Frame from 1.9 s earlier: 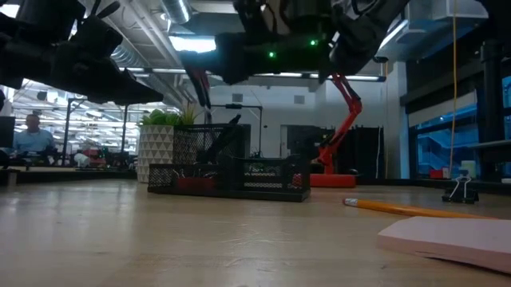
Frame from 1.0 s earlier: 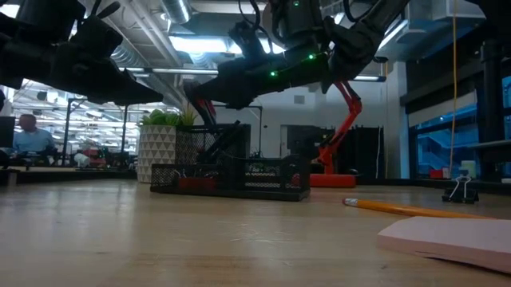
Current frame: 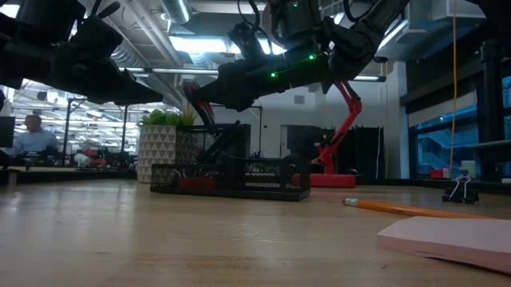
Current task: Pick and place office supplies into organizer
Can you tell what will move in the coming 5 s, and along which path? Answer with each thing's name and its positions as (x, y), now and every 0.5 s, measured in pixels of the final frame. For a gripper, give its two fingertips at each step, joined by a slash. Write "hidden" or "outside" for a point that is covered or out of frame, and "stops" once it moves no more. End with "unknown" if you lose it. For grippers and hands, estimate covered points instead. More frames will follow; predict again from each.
red and black pen: (205, 117) (192, 128) stops
robot's right gripper: (192, 94)/(197, 92) (193, 102)/(199, 99) (192, 97)/(200, 96) (229, 84)/(231, 89) (288, 114)/(292, 125) (327, 126)/(334, 142) (336, 155)/(344, 166) (420, 182)/(423, 179) (446, 177)/(448, 168) (466, 200)/(470, 191) (470, 199)/(473, 193)

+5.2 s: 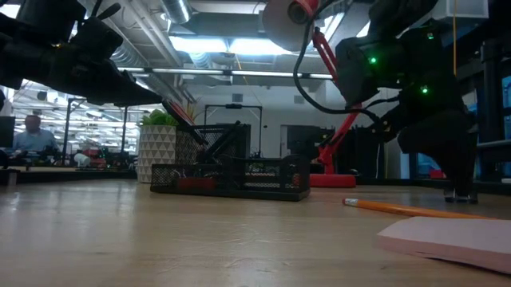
black binder clip: (461, 192) (465, 192) (433, 189) (361, 164) (254, 109) (205, 96) (200, 132) (205, 152) (207, 158) (206, 162) (207, 167)
robot's right gripper: (471, 198)/(472, 194) (475, 196)/(475, 195) (462, 192)/(462, 192) (352, 156)/(352, 158) (257, 104)/(257, 105) (204, 70)/(204, 70) (204, 129)/(204, 129) (213, 149)/(213, 148) (214, 153)/(215, 153) stops

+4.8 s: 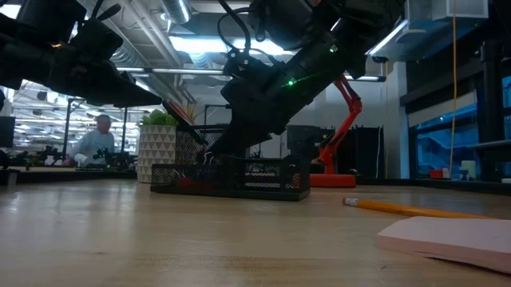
robot's right gripper: (213, 154)/(217, 153) (217, 147)/(221, 147) (261, 131)/(262, 132) (393, 121)/(383, 123) outside/(497, 120) outside outside outside outside outside outside

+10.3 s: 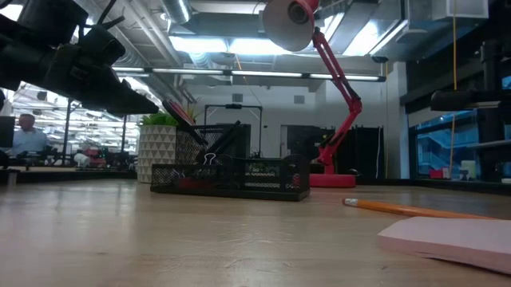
black pen: hidden hidden hidden hidden (298, 12) (239, 20) (214, 70) (215, 105) (217, 132) (217, 132) (217, 146)
robot's left gripper: (158, 110)/(154, 108) (158, 110)/(154, 108) (158, 110)/(154, 108) (158, 111)/(154, 108) (154, 120)/(150, 118) (149, 128)/(145, 126) (148, 131)/(144, 129) (147, 133)/(142, 131) (146, 134)/(142, 132) (157, 117)/(154, 115) (158, 114)/(155, 113)
robot's right gripper: outside outside outside (432, 108)/(422, 107) outside outside (213, 42)/(213, 42) (211, 82)/(212, 83) (209, 109)/(210, 109) stops

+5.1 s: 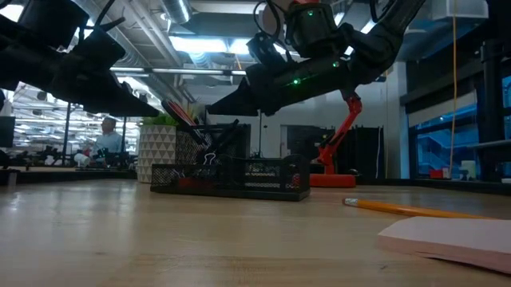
robot's left gripper: (158, 114)/(155, 113) (158, 114)/(155, 113) (158, 114)/(155, 113) (158, 114)/(155, 113) (159, 113)/(155, 112) (159, 112)/(155, 112) (159, 113)/(155, 112) (157, 116)/(153, 117) (155, 121)/(151, 121) (153, 125)/(149, 125) (151, 128)/(147, 129)
robot's right gripper: (208, 108)/(211, 108) (210, 76)/(213, 79) (248, 27)/(245, 41) (325, 109)/(327, 120) (331, 109)/(332, 120) (327, 102)/(334, 125) (296, 67)/(312, 110) (315, 116)/(339, 134) (337, 172)/(365, 178) (330, 191)/(360, 193) (322, 200)/(353, 202)

